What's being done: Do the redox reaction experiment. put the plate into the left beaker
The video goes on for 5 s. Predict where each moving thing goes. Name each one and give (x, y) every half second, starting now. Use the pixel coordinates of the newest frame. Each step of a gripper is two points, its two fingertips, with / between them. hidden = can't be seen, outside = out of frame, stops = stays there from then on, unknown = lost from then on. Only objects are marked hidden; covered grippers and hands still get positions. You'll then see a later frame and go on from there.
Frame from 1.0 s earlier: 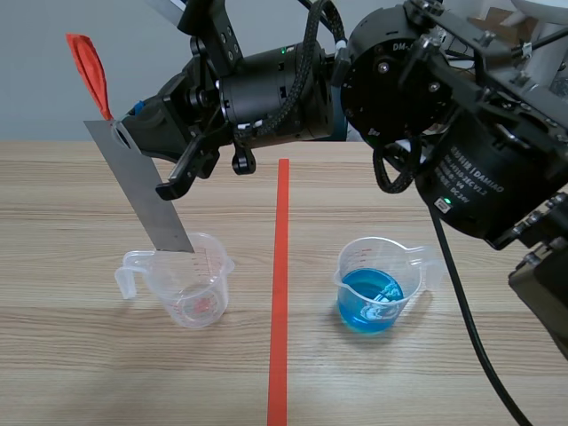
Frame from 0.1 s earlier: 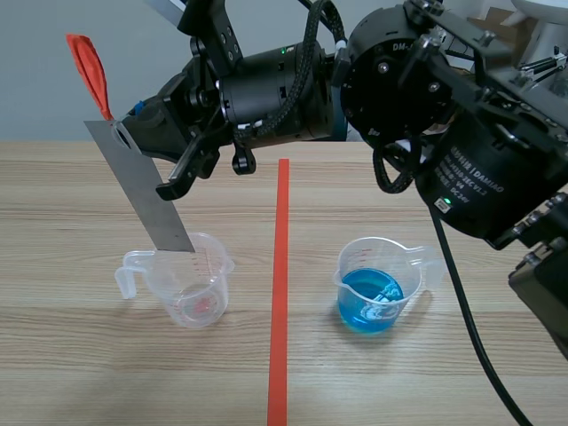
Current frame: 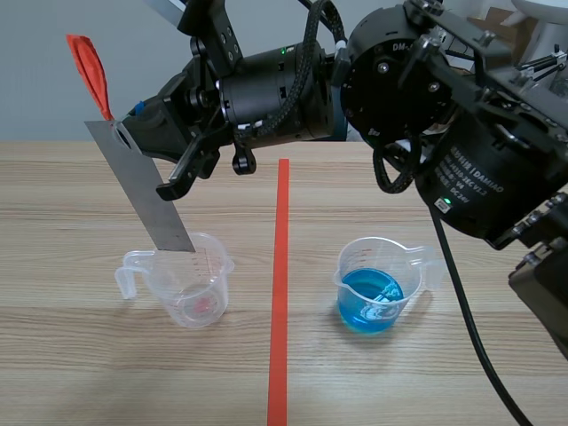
metal plate with red loop: (138, 179) (137, 178) (139, 187) (158, 198) (167, 207) (172, 234) (178, 244) (170, 250) (161, 257) (177, 250) (195, 246)
robot's right gripper: (126, 129)/(127, 129) (125, 128)/(126, 127) (128, 139)/(128, 138) (156, 157)/(157, 156) (169, 166)/(170, 166) (166, 196)/(166, 196) (176, 213)/(176, 212) (163, 227)/(164, 226) (152, 234)/(152, 234) (157, 254)/(202, 191) (171, 246)/(216, 185)

